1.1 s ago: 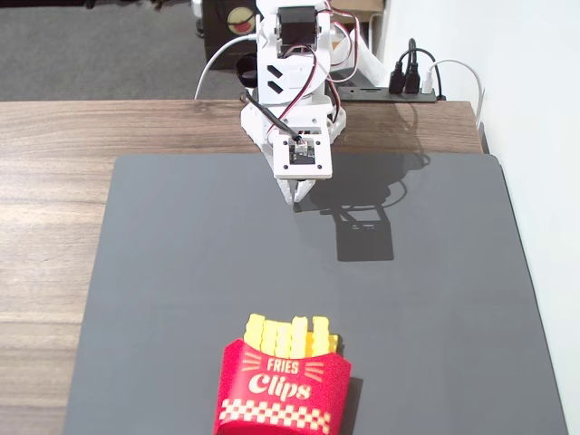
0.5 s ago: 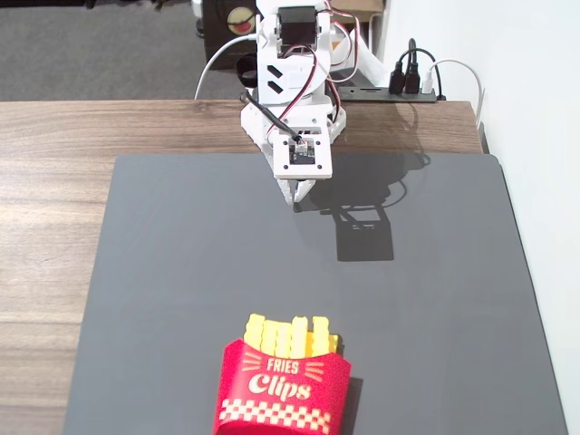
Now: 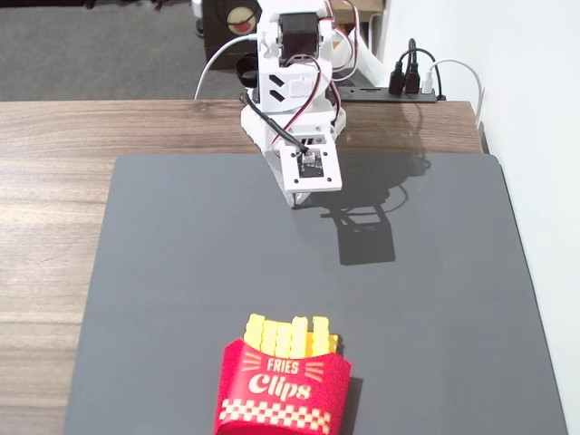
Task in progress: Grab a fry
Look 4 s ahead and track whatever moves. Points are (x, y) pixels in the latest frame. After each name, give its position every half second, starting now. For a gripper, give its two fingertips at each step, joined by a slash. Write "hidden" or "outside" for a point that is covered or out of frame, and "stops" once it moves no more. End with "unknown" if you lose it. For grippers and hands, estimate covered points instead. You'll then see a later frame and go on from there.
yellow fry clip: (317, 360) (317, 360) (317, 360) (317, 360) (317, 360) (317, 360) (316, 353) (313, 316) (309, 280)
gripper: (294, 204)/(294, 204) (289, 196)/(289, 196) (284, 227)/(320, 229) (311, 289)/(351, 292) (315, 328)/(355, 330) (316, 341)/(346, 342) (319, 340)/(326, 340) (316, 317)/(324, 317) (309, 250)/(315, 250)

